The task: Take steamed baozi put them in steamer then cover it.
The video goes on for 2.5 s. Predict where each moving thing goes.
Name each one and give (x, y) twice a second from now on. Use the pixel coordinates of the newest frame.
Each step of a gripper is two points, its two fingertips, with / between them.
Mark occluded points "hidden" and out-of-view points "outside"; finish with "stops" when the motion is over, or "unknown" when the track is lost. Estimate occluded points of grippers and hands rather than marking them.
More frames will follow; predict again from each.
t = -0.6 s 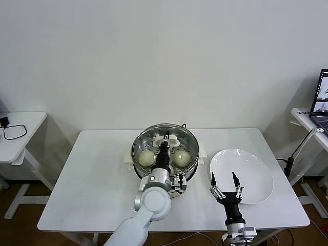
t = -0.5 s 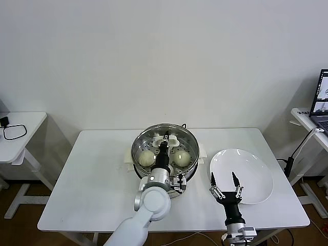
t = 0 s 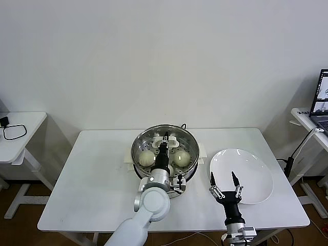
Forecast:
robot's left gripper: (168, 131)/(168, 133) (167, 131)/(167, 134) (165, 130)/(166, 140) (153, 128)/(163, 143) (113, 142)/(137, 150) (89, 158)/(114, 160)
robot's right gripper: (234, 173)/(213, 173) (234, 172)/(213, 173) (234, 172)/(213, 173) (235, 172)/(214, 172) (240, 167)/(218, 167) (242, 161)/(220, 161)

